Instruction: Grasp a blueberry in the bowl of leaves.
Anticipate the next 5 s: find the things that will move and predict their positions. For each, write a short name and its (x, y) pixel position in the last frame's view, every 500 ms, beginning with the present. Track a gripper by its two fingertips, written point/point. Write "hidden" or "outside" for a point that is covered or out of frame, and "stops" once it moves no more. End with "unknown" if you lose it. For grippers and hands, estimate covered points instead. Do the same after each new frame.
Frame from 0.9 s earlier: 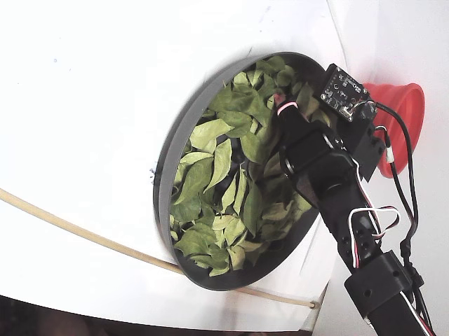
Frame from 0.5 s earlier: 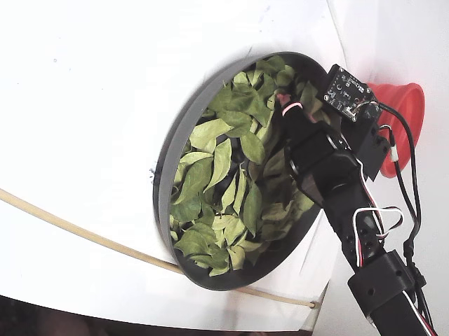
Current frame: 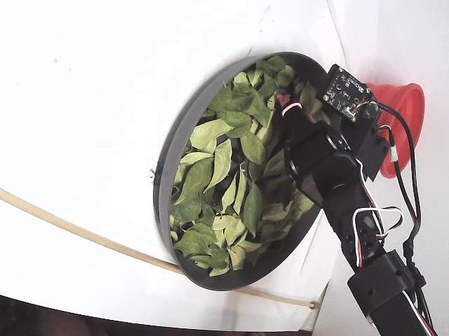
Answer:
gripper: (302, 112)/(297, 105) (296, 116)/(291, 110) (293, 120)/(287, 114) (308, 118)/(303, 112) (295, 125)/(290, 119) (305, 127)/(300, 121) (302, 134)/(297, 128) (284, 152)/(278, 146) (270, 162)/(264, 156) (264, 162)/(257, 156) (253, 163)/(245, 157)

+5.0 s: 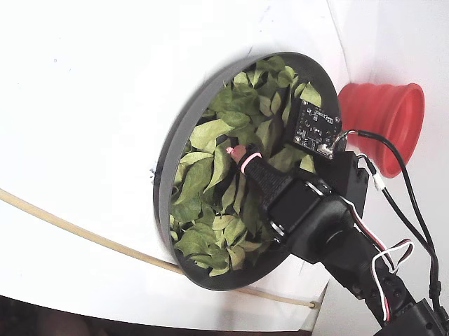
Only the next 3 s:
gripper: (253, 163)/(245, 157) (244, 163)/(237, 157) (250, 156)/(242, 149) (247, 159)/(240, 152) (244, 162)/(238, 156) stops

